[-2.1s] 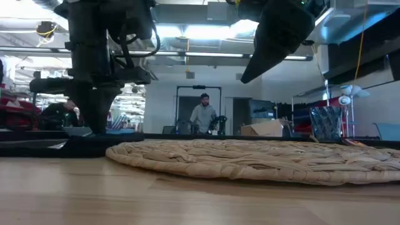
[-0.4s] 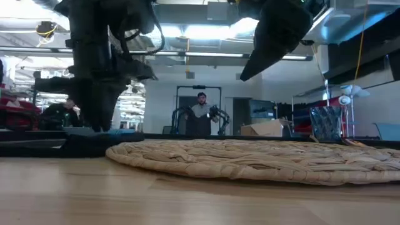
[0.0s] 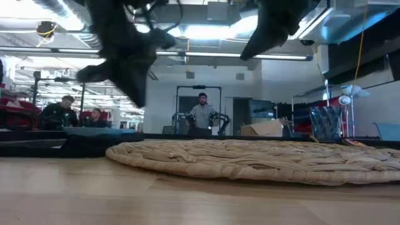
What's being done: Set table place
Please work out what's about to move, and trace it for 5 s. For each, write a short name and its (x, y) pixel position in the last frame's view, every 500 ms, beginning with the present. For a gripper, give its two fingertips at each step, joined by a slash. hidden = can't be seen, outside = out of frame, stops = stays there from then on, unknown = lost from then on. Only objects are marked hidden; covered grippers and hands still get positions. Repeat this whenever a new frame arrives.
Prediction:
left gripper: (140, 108)/(143, 107) (182, 82)/(186, 79) (208, 56)/(212, 52) (219, 52)/(222, 49) (219, 57)/(221, 54) (208, 72)/(211, 69) (202, 78)/(206, 76) stops
right gripper: (241, 58)/(244, 61) (269, 41)/(273, 43) (299, 31)/(302, 33) (325, 43)/(329, 44) (337, 55)/(342, 56) (317, 72)/(321, 73) (292, 89)/(296, 89) (291, 108)/(295, 108) (291, 127)/(294, 126) (294, 133)/(298, 133) (296, 140)/(300, 140)

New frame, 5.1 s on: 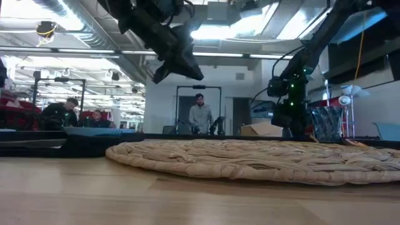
right gripper: (296, 141)/(301, 141) (286, 141)/(291, 141) (286, 136)/(290, 136) (294, 140)/(298, 140) (291, 140)/(295, 140) (288, 140)/(292, 140) (285, 141)/(289, 141) (286, 142)/(291, 142) (284, 142)/(289, 142) (279, 142)/(284, 142) (265, 138)/(269, 137)

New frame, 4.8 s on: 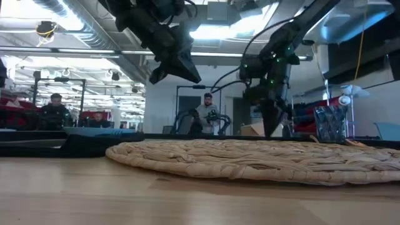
left gripper: (198, 84)/(201, 80) (195, 85)/(199, 82) (191, 89)/(195, 86) stops
right gripper: (267, 138)/(269, 137) (261, 137)/(268, 137) (262, 141)/(271, 141) (262, 142)/(272, 142) (261, 142)/(272, 142) (257, 142)/(265, 142) (257, 141)/(261, 141) (256, 141)/(259, 140) (255, 141)/(259, 141) (255, 141)/(263, 141) (256, 142)/(268, 142)

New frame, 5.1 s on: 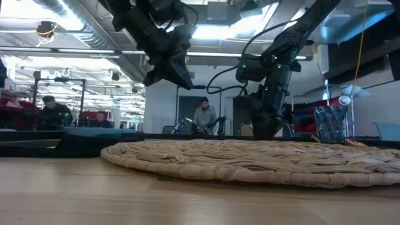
right gripper: (256, 142)/(268, 142) (256, 142)/(265, 142) (255, 142)/(263, 141) (254, 141)/(260, 141) (254, 141)/(260, 141) (253, 142)/(259, 141) (250, 139)/(255, 139) (243, 132)/(247, 132) (245, 131)/(251, 132) (248, 133)/(256, 134) (250, 136)/(257, 137)

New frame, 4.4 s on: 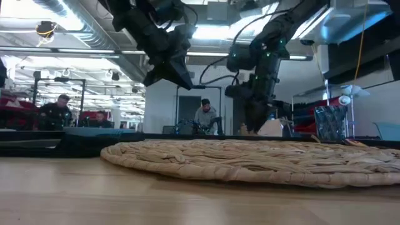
left gripper: (189, 91)/(193, 88) (189, 91)/(193, 88) (189, 91)/(193, 88) (189, 91)/(193, 88) (189, 91)/(192, 88) (183, 98)/(187, 95) (175, 115)/(178, 113) (175, 122)/(179, 119) (176, 128)/(179, 125) (177, 133)/(181, 129) (178, 132)/(182, 129)
right gripper: (248, 132)/(256, 133) (249, 136)/(256, 136) (251, 139)/(257, 139) (252, 142)/(257, 142) (249, 142)/(254, 142) (244, 141)/(248, 140) (243, 140)/(248, 140) (248, 141)/(254, 141) (253, 141)/(259, 141) (254, 142)/(261, 142) (249, 141)/(255, 141)

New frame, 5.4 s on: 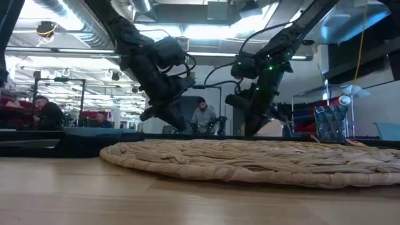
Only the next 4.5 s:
left gripper: (181, 131)/(186, 129) (184, 132)/(188, 129) (184, 132)/(188, 129) (181, 132)/(185, 129) (181, 132)/(185, 129) (181, 132)/(185, 129) (181, 132)/(185, 129) (181, 133)/(185, 129) (181, 133)/(186, 129) (176, 138)/(182, 135)
right gripper: (246, 139)/(250, 138) (249, 141)/(255, 141) (242, 137)/(246, 137) (239, 134)/(242, 133) (232, 134)/(235, 133) (225, 134)/(227, 133) (234, 137)/(238, 136) (233, 139)/(237, 138) (221, 136)/(225, 136) (224, 138)/(229, 138)

